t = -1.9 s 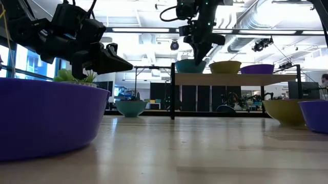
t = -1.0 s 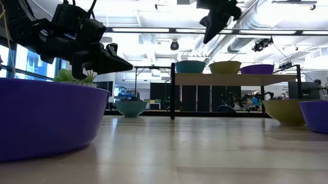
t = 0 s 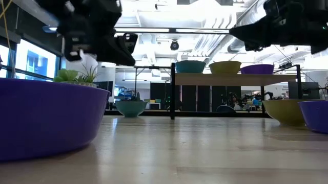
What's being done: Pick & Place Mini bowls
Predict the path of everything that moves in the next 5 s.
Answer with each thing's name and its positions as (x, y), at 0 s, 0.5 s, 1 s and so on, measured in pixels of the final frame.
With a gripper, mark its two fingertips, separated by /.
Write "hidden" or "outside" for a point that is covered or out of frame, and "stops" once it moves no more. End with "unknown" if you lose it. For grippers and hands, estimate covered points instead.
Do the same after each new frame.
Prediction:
teal bowl with patterned interior: hidden hidden hidden hidden hidden (29, 71) (105, 72) (173, 75) (177, 82) (160, 94) (157, 98)
robot's left gripper: (133, 64)/(133, 64) (42, 49)/(33, 45) outside outside outside outside (135, 67)/(135, 67) (176, 82)/(176, 82) (177, 84)/(177, 84) (158, 94)/(158, 94) (159, 95)/(159, 95)

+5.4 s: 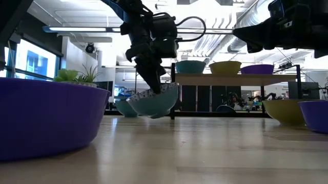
teal bowl with patterned interior: (154, 101) (153, 105) (156, 106) (156, 107) stops
robot's left gripper: (158, 96)/(158, 96) (157, 99)/(156, 99) (153, 100)/(151, 99) (158, 91)/(154, 89) (148, 81)/(148, 81) (150, 75)/(150, 75) (143, 65)/(143, 65) (133, 69)/(133, 69) stops
robot's right gripper: (233, 31)/(233, 31) (233, 30)/(233, 30) (233, 30)/(233, 30) (233, 31)/(233, 31) (233, 33)/(233, 34) (224, 45)/(224, 45) (201, 48)/(201, 48) (194, 51)/(193, 53) (187, 75)/(183, 75) (184, 95)/(176, 90) (180, 107)/(173, 100)

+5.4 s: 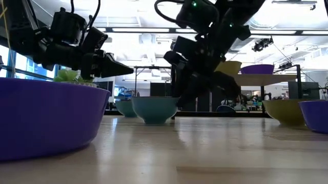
teal bowl with patterned interior: (155, 109) (166, 83) (176, 56) (186, 35) (192, 39) (193, 53) (193, 56) (192, 59) (191, 61) (191, 63) (191, 64)
robot's right gripper: (176, 106)/(171, 102) (176, 114)/(173, 111) (177, 98)/(177, 97) (192, 27)/(192, 27) (194, 40)/(194, 40) (197, 54)/(197, 54) (195, 58)/(195, 58) (196, 62)/(195, 62) (196, 61)/(194, 60) (198, 50)/(197, 49) (195, 54)/(195, 54)

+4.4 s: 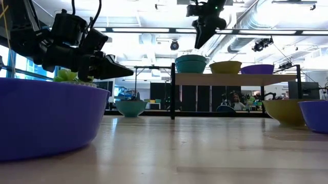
robot's right gripper: (197, 49)/(196, 49) (196, 53)/(196, 53) (194, 57)/(194, 57) (192, 48)/(192, 48) (181, 46)/(181, 46) (178, 57)/(178, 57) (181, 60)/(181, 60) (179, 59)/(179, 59) (187, 44)/(187, 44) (221, 46)/(221, 46) (280, 74)/(281, 76)

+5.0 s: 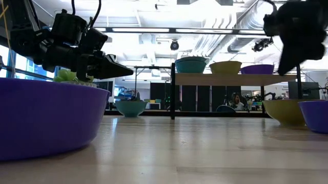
yellow bowl: (291, 111) (291, 111) (291, 111) (290, 110) (284, 111) stops
robot's right gripper: (280, 74)/(281, 76) (284, 98)/(288, 98) (286, 111)/(287, 109) (281, 104)/(281, 104) (242, 50)/(242, 50) (248, 49)/(248, 49) (250, 49)/(250, 49) (239, 30)/(239, 31) (270, 77)/(270, 77) (273, 75)/(272, 76) (278, 91)/(279, 92)

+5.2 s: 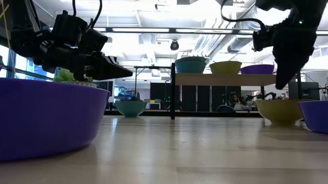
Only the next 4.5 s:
yellow bowl: (284, 111) (284, 111) (283, 111) (283, 111) (283, 111) (283, 111) (283, 111) (283, 111) (278, 108) (267, 102)
robot's right gripper: (278, 89)/(279, 90) (275, 86)/(278, 86) (280, 105)/(281, 102) (281, 100)/(281, 98) (269, 84)/(270, 83) (273, 94)/(274, 93) (270, 97)/(272, 96) (273, 110)/(274, 106) (276, 114)/(276, 114) (260, 93)/(260, 93)

